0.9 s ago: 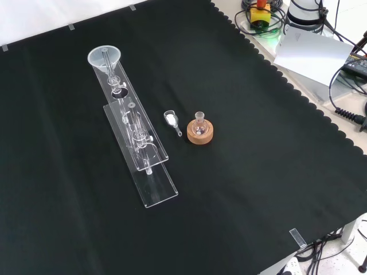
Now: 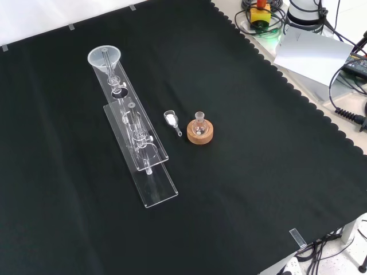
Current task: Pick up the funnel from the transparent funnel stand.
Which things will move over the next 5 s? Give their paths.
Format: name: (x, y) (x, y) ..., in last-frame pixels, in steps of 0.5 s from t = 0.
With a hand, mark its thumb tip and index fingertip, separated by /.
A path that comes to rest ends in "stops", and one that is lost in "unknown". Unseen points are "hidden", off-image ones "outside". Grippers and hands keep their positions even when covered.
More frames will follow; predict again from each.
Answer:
five-fingered robot hand: outside outside outside (110, 12)/(73, 7) (113, 30)/(71, 23) (119, 46)/(72, 39) (122, 53)/(72, 50) (126, 57)/(75, 59) (128, 59)/(79, 64) (130, 59)/(80, 66) (129, 60)/(81, 68)

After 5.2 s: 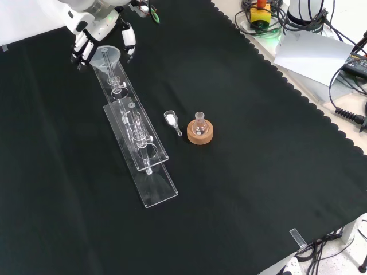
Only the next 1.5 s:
translucent plastic funnel: (106, 61) (107, 61) (107, 53) (107, 40)
five-fingered robot hand: (128, 61)/(82, 69) (128, 60)/(84, 69) (129, 52)/(85, 60) (130, 40)/(83, 45)

